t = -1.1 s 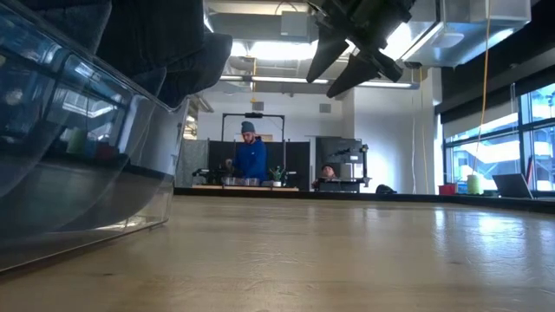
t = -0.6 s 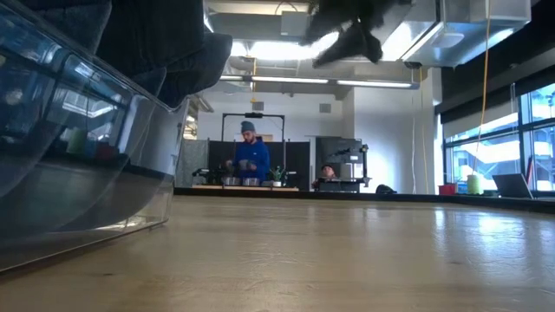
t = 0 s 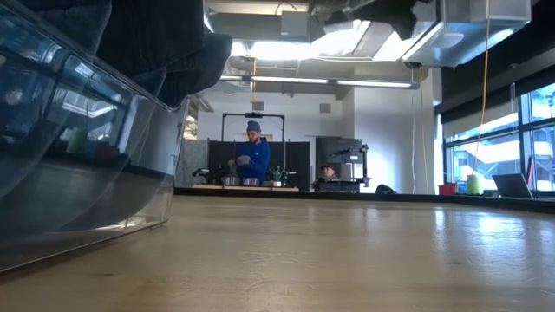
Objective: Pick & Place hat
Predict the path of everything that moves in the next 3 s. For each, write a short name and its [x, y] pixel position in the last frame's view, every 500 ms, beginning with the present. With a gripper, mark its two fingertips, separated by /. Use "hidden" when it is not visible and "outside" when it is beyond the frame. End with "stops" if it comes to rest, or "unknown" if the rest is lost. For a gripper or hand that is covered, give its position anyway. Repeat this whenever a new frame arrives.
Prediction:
robot's left gripper: outside outside [142, 52]/[137, 35] [151, 81]/[146, 66] stops
robot's right gripper: outside/[350, 18] outside/[394, 26] [427, 24]/[412, 51] [434, 35]/[419, 59] [435, 45]/[420, 67] [442, 53]/[428, 73] [446, 62]/[432, 80]

